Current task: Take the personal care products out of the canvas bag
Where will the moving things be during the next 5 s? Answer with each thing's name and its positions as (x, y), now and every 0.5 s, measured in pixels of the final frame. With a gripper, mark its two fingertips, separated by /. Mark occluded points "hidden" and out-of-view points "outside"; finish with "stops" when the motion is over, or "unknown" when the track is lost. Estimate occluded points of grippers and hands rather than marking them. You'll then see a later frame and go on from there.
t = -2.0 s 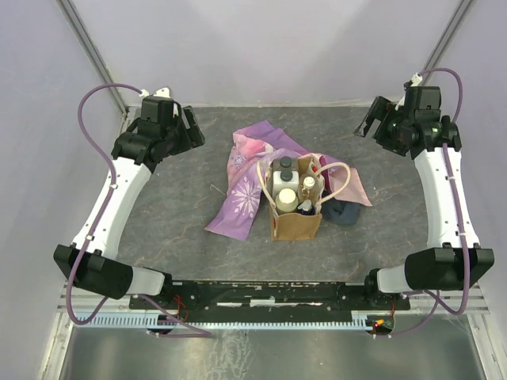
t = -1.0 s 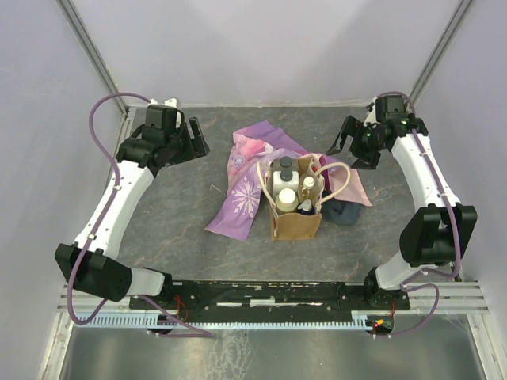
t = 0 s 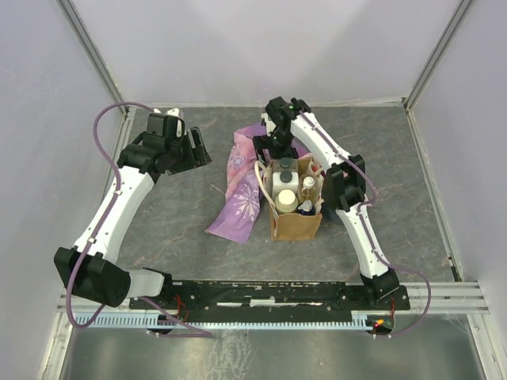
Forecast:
canvas bag with watermelon print: (295, 200) (304, 197) (307, 198) (308, 198) (308, 198) (308, 198) (308, 198) (308, 198) (299, 204) (276, 219) (270, 222)
purple and pink patterned cloth: (273, 174) (310, 165) (377, 172) (396, 174) (396, 174) (394, 170) (393, 161) (392, 153) stops
dark blue cloth: (340, 207) (348, 207) (407, 232) (424, 239) (424, 239) (421, 232) (414, 222) (406, 212) stops
amber bottle with white cap: (307, 192) (316, 195) (318, 196) (318, 196) (318, 196) (318, 196) (318, 196) (318, 196) (309, 200) (287, 208) (280, 210)
clear square bottle with dark cap: (285, 172) (312, 169) (318, 170) (320, 170) (320, 170) (320, 170) (320, 170) (320, 170) (304, 178) (266, 197) (256, 199)
white bottle with dark cap: (285, 185) (302, 179) (307, 178) (308, 178) (308, 178) (308, 178) (308, 178) (308, 178) (296, 188) (268, 211) (258, 212)
pale green bottle with cream cap: (286, 203) (291, 194) (295, 192) (295, 191) (295, 191) (295, 191) (295, 191) (295, 191) (287, 201) (268, 226) (262, 230)
orange bottle with blue pump top: (305, 212) (300, 211) (300, 209) (299, 209) (299, 209) (299, 209) (299, 209) (299, 209) (296, 214) (287, 228) (285, 231)
robot's left gripper: (189, 166)/(210, 160) (186, 165)/(208, 159) (186, 166)/(207, 160) (185, 166)/(207, 159) (185, 170)/(207, 164) (183, 171)/(205, 165) (177, 172)/(200, 165) (181, 172)/(203, 165) (192, 177)/(212, 169) (196, 177)/(215, 169) (206, 181)/(222, 174)
robot's right gripper: (261, 174)/(283, 173) (303, 170)/(326, 173) (372, 177)/(398, 183) (375, 145)/(405, 153) (370, 183)/(398, 189) (360, 156)/(383, 165) (369, 128)/(390, 139) (344, 132)/(368, 141) (315, 177)/(339, 186) (257, 185)/(282, 192) (255, 163)/(282, 163)

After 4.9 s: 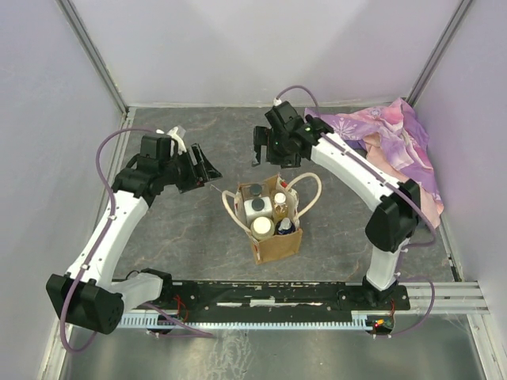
amber bottle with white cap: (280, 210) (280, 210) (280, 210) (280, 210) (280, 210) (280, 210) (280, 210) (283, 200) (290, 172) (313, 170) (321, 174)
robot's left gripper: (204, 183)/(221, 175) (212, 159)/(227, 152) (242, 164)/(258, 159) (236, 185)/(254, 181) (224, 200)/(239, 198) (232, 207)/(242, 206) (235, 210)/(245, 208) (235, 211)/(245, 210) (229, 211)/(239, 210) (222, 212)/(231, 210) (221, 213)/(231, 211)
robot's right gripper: (253, 165)/(280, 166) (260, 178)/(287, 171) (275, 205)/(297, 200) (274, 206)/(294, 202) (274, 207)/(294, 203) (276, 206)/(292, 204) (275, 207)/(295, 202) (276, 204)/(292, 198) (273, 167)/(291, 160) (313, 145)/(332, 142) (313, 171)/(330, 169)

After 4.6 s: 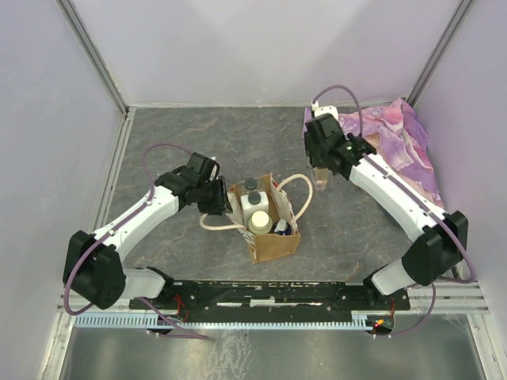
clear square bottle with dark cap: (251, 196) (251, 196) (251, 196) (251, 196) hidden hidden (258, 171) (278, 136) (290, 144) (288, 151) (288, 151)
robot's right gripper: (314, 159)/(331, 157) (308, 166)/(333, 165) (268, 139)/(295, 132) (244, 183)/(268, 172) (238, 198)/(261, 187) (240, 196)/(262, 186) (243, 162)/(268, 152) (270, 113)/(297, 108) (279, 140)/(301, 136) (279, 134)/(305, 132) (247, 155)/(275, 143)

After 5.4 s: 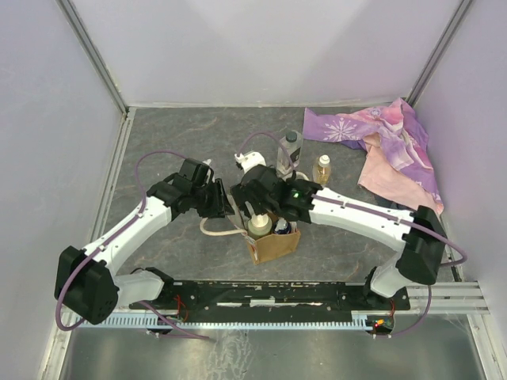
white bottle with dark cap: (254, 207) hidden (253, 196) (273, 147) (296, 141) (301, 154) (299, 169) (296, 175) stops
robot's right gripper: (243, 207)/(267, 193) (242, 212)/(264, 201) (243, 194)/(266, 180) (266, 131)/(293, 124) (284, 128)/(310, 127) (292, 143)/(318, 142) (292, 158)/(317, 155) (284, 168)/(307, 165) (276, 155)/(304, 149) (256, 183)/(282, 169) (248, 227)/(269, 211)

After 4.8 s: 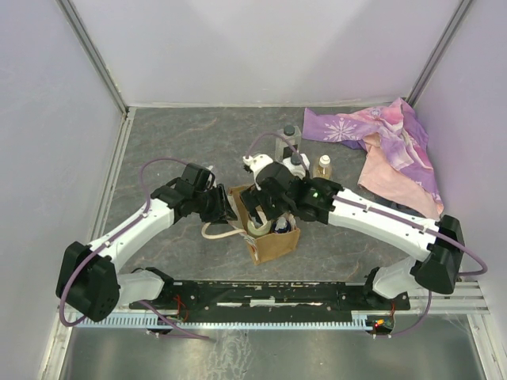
pale green bottle with cream cap: (260, 226) (260, 226) (260, 226) (254, 214) (253, 185) (259, 140) (261, 155) (259, 161) stops
robot's right gripper: (250, 217)/(272, 201) (248, 233)/(267, 217) (250, 224)/(262, 215) (247, 207)/(259, 196) (240, 169)/(253, 159) (256, 119)/(270, 115) (257, 139)/(270, 136) (254, 147)/(274, 142) (252, 171)/(272, 157) (265, 230)/(282, 217) (270, 235)/(284, 224)

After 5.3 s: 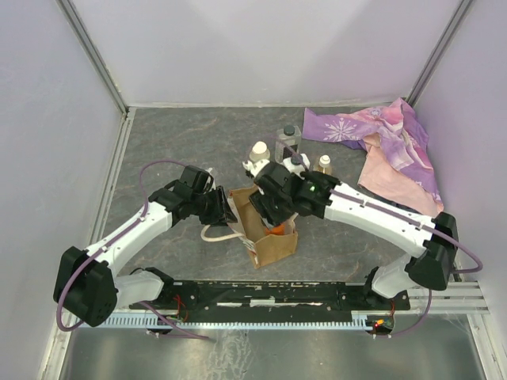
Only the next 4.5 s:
canvas bag with watermelon print: (264, 222) (261, 221) (261, 221) (261, 221) (261, 220) (258, 218) (245, 213) (226, 203) (234, 209) (234, 209)
orange bottle with blue pump top: (274, 223) (278, 177) (301, 182) (306, 196) (306, 203) (301, 199) stops
robot's left gripper: (228, 223)/(236, 220) (225, 219)/(233, 216) (226, 216)/(234, 213) (226, 216)/(234, 213) (227, 217)/(235, 213) (227, 215)/(235, 212) (220, 188)/(229, 185) (214, 186)/(227, 182) (186, 178)/(202, 171) (144, 188)/(162, 171)
robot's right gripper: (264, 222)/(279, 211) (270, 172)/(288, 160) (315, 165)/(335, 158) (311, 199)/(328, 194) (296, 189)/(318, 184) (301, 186)/(328, 180) (306, 167)/(337, 161) (295, 161)/(326, 153) (252, 205)/(274, 185) (228, 239)/(241, 212)

